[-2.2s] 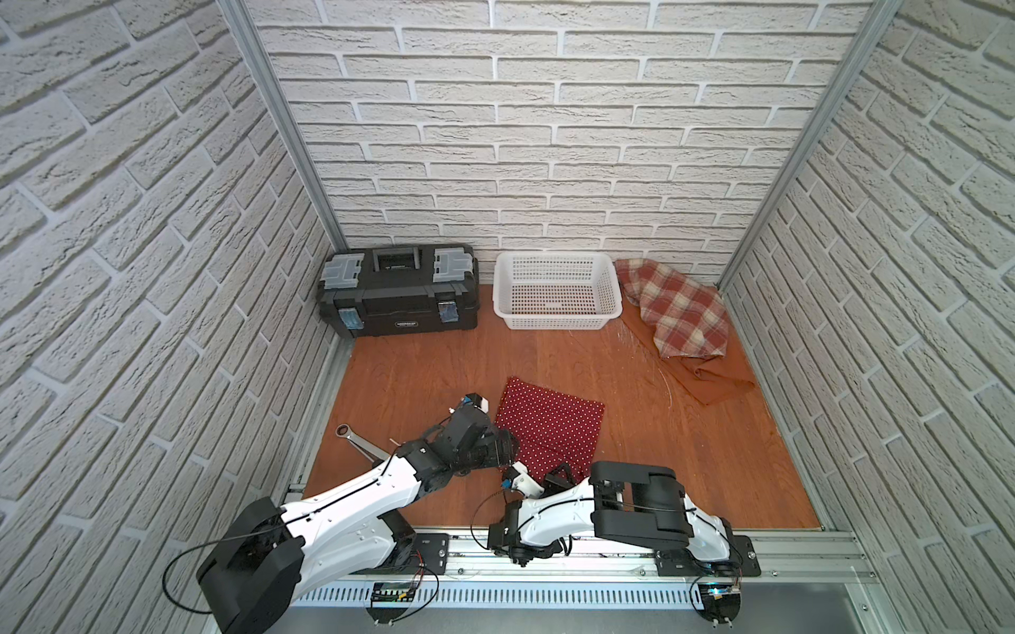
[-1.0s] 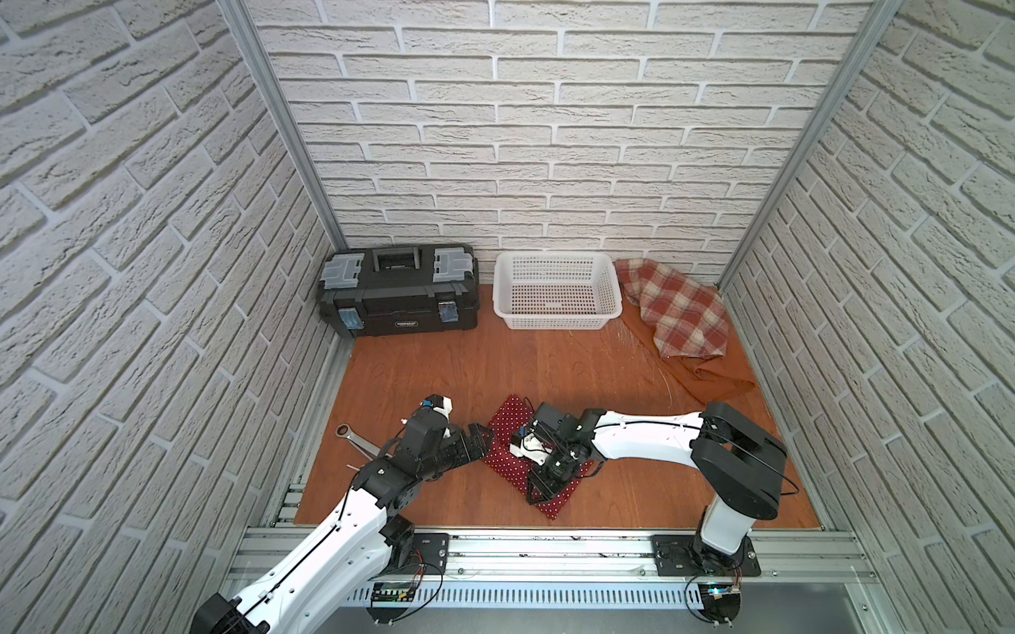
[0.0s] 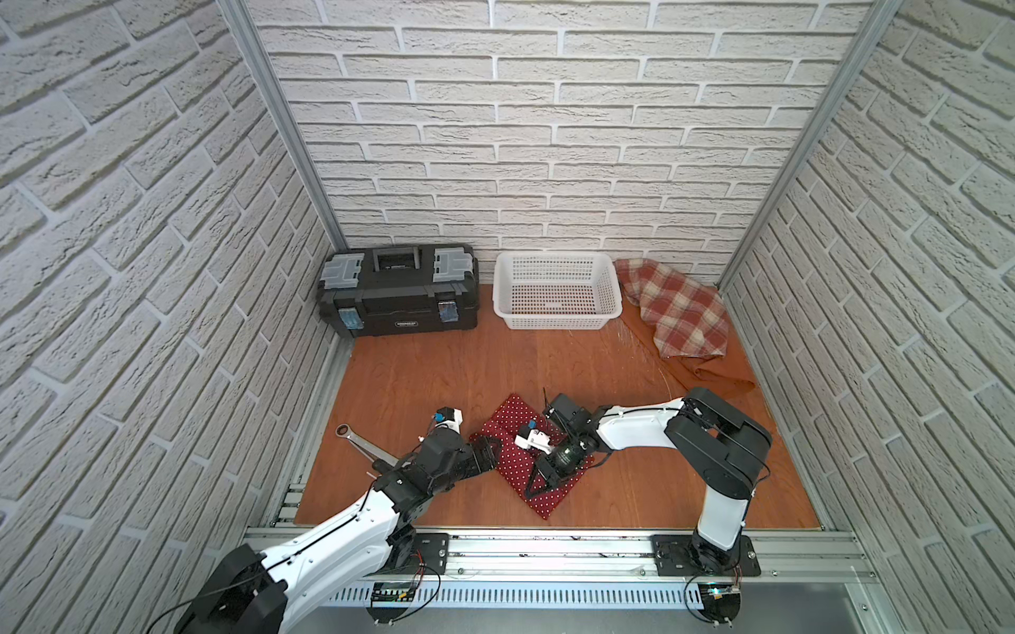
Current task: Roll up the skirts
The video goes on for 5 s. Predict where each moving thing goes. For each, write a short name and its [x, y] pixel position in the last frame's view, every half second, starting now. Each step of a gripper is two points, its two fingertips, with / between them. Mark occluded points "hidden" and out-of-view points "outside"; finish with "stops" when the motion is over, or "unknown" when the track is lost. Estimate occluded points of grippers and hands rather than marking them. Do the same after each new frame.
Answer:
robot's left gripper: [471, 454]/[500, 444] [484, 437]/[505, 433] [497, 432]/[500, 432] [498, 441]/[501, 441] [497, 442]/[501, 442] [492, 447]/[496, 447] [482, 447]/[503, 446] [430, 435]/[464, 418] [442, 444]/[475, 429] [457, 445]/[491, 433] [480, 441]/[513, 431]
robot's right gripper: [527, 497]/[530, 496] [527, 496]/[530, 496] [531, 488]/[543, 483] [569, 487]/[588, 469] [538, 507]/[548, 477] [536, 480]/[542, 464] [546, 474]/[547, 468] [543, 486]/[546, 478] [534, 486]/[539, 481] [536, 473]/[540, 473] [540, 462]/[544, 464]

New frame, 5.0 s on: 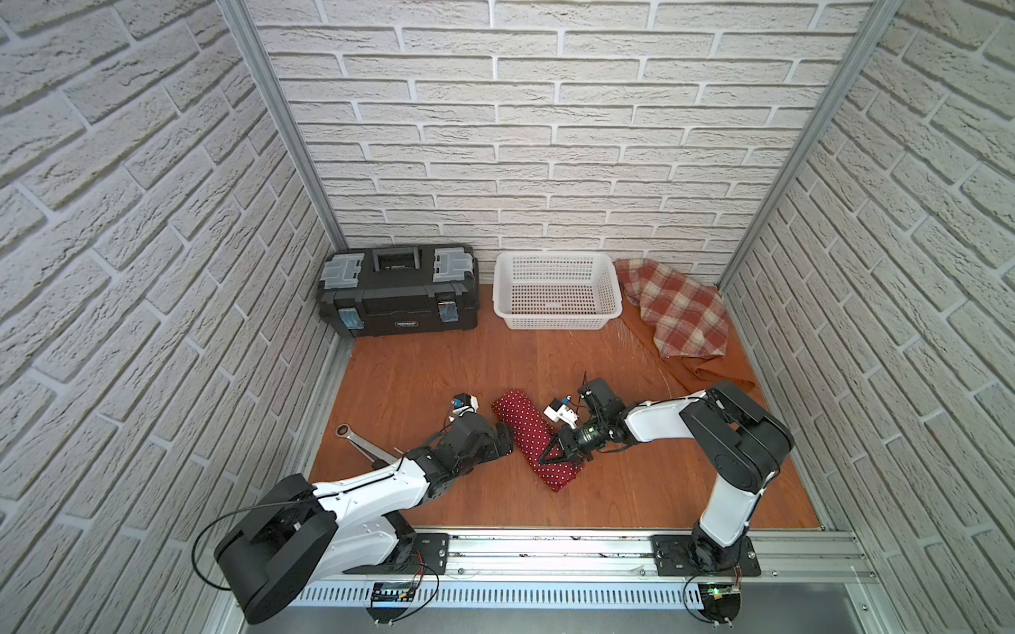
red polka-dot skirt: [536, 439] [541, 437] [546, 434] [549, 428] [551, 422] [553, 420] [555, 418] [564, 384] [580, 315] [584, 295] [586, 293]
robot's left gripper: [480, 441]/[513, 431] [506, 435]/[535, 425] [523, 432]/[536, 427] [533, 422]/[536, 420] [536, 418]/[540, 417] [538, 417]/[541, 416] [494, 409]/[524, 400] [463, 400]/[496, 388] [481, 375]/[513, 365] [480, 387]/[511, 377] [476, 391]/[505, 379]
robot's right gripper: [540, 462]/[544, 464] [543, 459]/[546, 462] [545, 455]/[548, 458] [555, 444]/[568, 448] [559, 425]/[580, 426] [548, 432]/[552, 432] [550, 427]/[553, 428] [555, 412]/[559, 412] [583, 288]/[587, 288] [582, 288]/[586, 288] [584, 305]/[587, 306]

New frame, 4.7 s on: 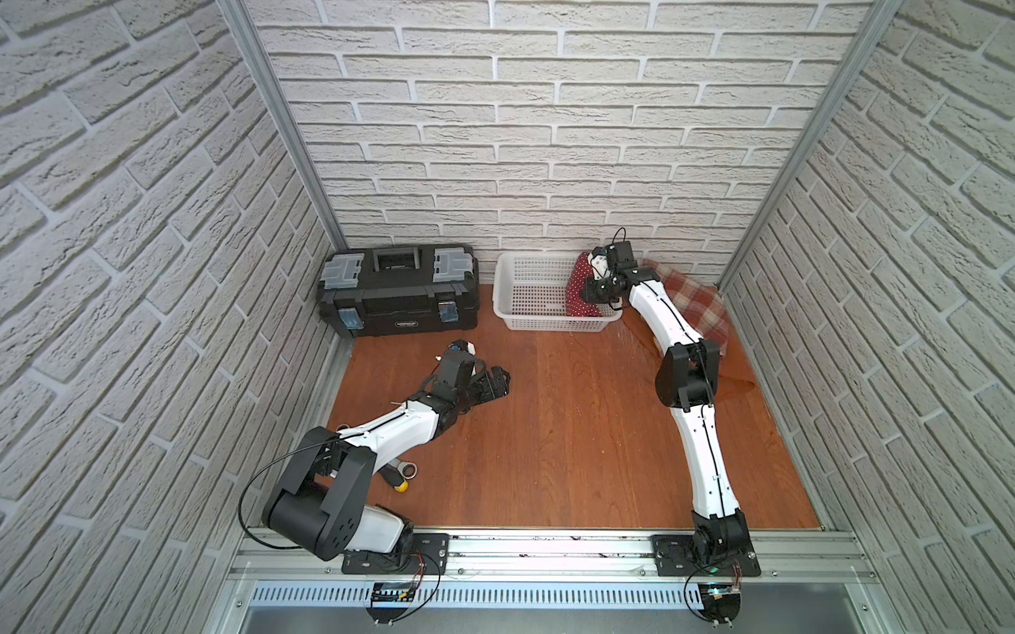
red and beige plaid skirt: [677, 307] [677, 307] [677, 307] [677, 307] [677, 307] [677, 307] [672, 304] [668, 318] [638, 358] [600, 403] [585, 420]
robot's left gripper: [478, 387]/[508, 377] [477, 391]/[507, 378] [478, 389]/[507, 376] [471, 382]/[501, 370] [469, 380]/[499, 369] [475, 386]/[505, 374] [479, 383]/[508, 371] [478, 374]/[509, 366] [457, 391]/[490, 383] [468, 420]/[500, 410] [496, 451]/[524, 445]
robot's right gripper: [581, 294]/[585, 294] [586, 309]/[590, 310] [585, 313]/[601, 312] [586, 301]/[607, 299] [662, 307]/[688, 309] [651, 344]/[674, 347] [676, 327]/[678, 327] [668, 285]/[670, 285] [566, 412]/[578, 407] [553, 409]/[577, 401] [606, 431]/[626, 431]

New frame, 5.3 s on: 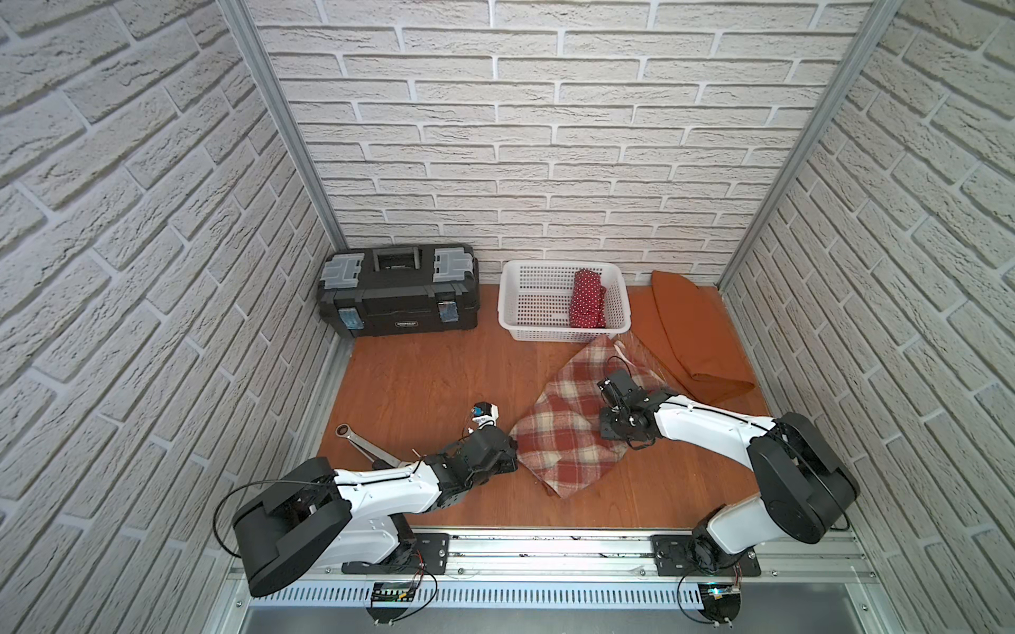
red and beige plaid skirt: [585, 418] [531, 449] [531, 449] [531, 449] [535, 450] [540, 452] [546, 453] [541, 455] [541, 455] [534, 446] [526, 436]
robot's left gripper: [513, 444]/[514, 444] [446, 425]/[465, 415] [433, 452]/[468, 433] [436, 504]/[475, 484] [463, 493]/[467, 491] [484, 476]/[487, 475] [471, 436]/[481, 432] [467, 447]/[487, 438] [479, 457]/[480, 456] [457, 381]/[459, 380] [442, 343]/[458, 334]
robot's right gripper: [606, 431]/[608, 432] [536, 481]/[552, 478] [607, 483]/[632, 482] [620, 484]/[644, 485] [626, 490]/[627, 490] [623, 481]/[624, 481] [605, 404]/[606, 404] [589, 399]/[590, 399] [589, 400]/[590, 400] [604, 368]/[605, 368] [597, 346]/[610, 350]

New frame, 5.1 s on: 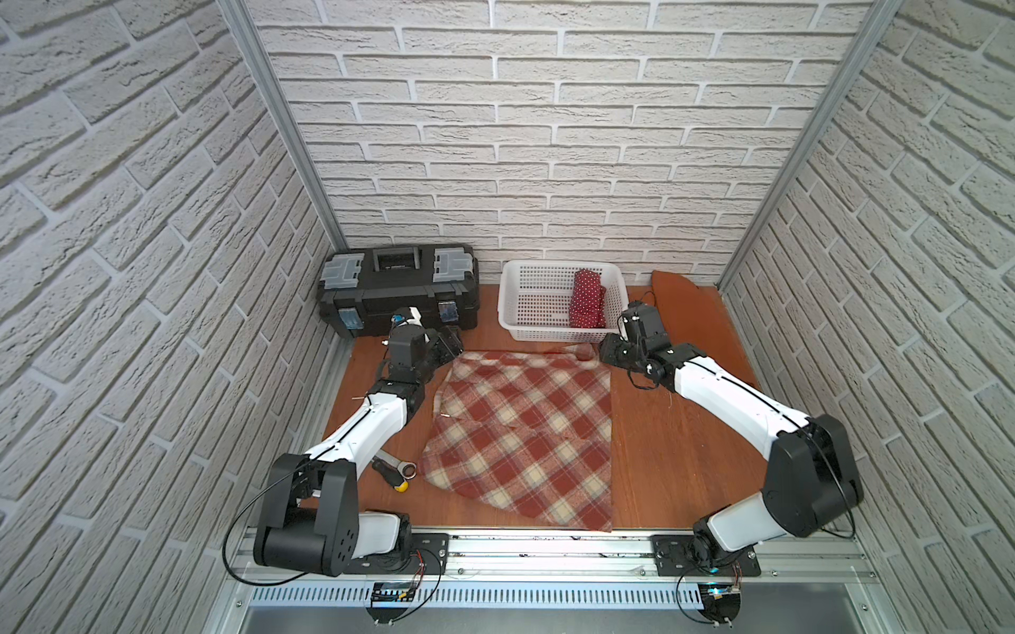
red and beige plaid skirt: [525, 434] [525, 433] [530, 429] [542, 419] [562, 409] [568, 407] [566, 408] [565, 413] [561, 425] [560, 434] [563, 436]
robot's left gripper: [435, 343]/[460, 329] [442, 434]/[463, 420] [455, 454]/[468, 446] [486, 425]/[487, 424] [512, 391]/[519, 388] [469, 425]/[500, 413] [478, 448]/[499, 440] [490, 441]/[492, 440] [477, 440]/[478, 439] [462, 475]/[490, 460] [461, 396]/[483, 383]
robot's right gripper: [598, 346]/[613, 351] [595, 445]/[612, 446] [601, 476]/[620, 477] [602, 453]/[602, 453] [651, 423]/[652, 424] [641, 422]/[659, 428] [640, 472]/[661, 482] [641, 486]/[662, 495] [631, 492]/[658, 501] [643, 497]/[655, 502] [634, 447]/[634, 447]

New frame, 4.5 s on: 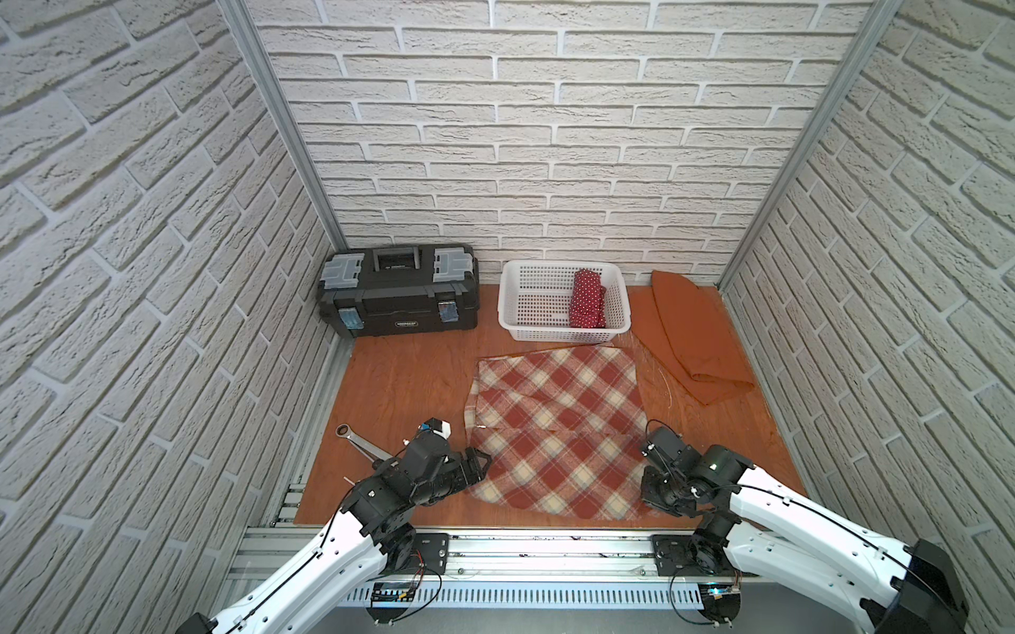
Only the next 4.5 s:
red and beige plaid skirt: [560, 434] [563, 436] [563, 431] [563, 426] [563, 422] [563, 422] [562, 422] [559, 421] [557, 420] [553, 408]
robot's left gripper: [462, 475]/[490, 460] [461, 396]/[483, 383] [510, 381]/[511, 381] [502, 367]/[503, 366] [477, 360]/[497, 350] [461, 480]/[485, 469] [463, 482]/[483, 471] [473, 477]/[475, 476] [463, 485]/[465, 484] [472, 427]/[474, 426]
robot's right gripper: [643, 497]/[655, 502] [634, 447]/[634, 447] [606, 403]/[607, 403] [607, 385]/[607, 385] [608, 379]/[620, 380] [650, 468]/[674, 475] [652, 495]/[672, 503] [649, 499]/[650, 500] [652, 502]/[653, 503] [627, 432]/[629, 433]

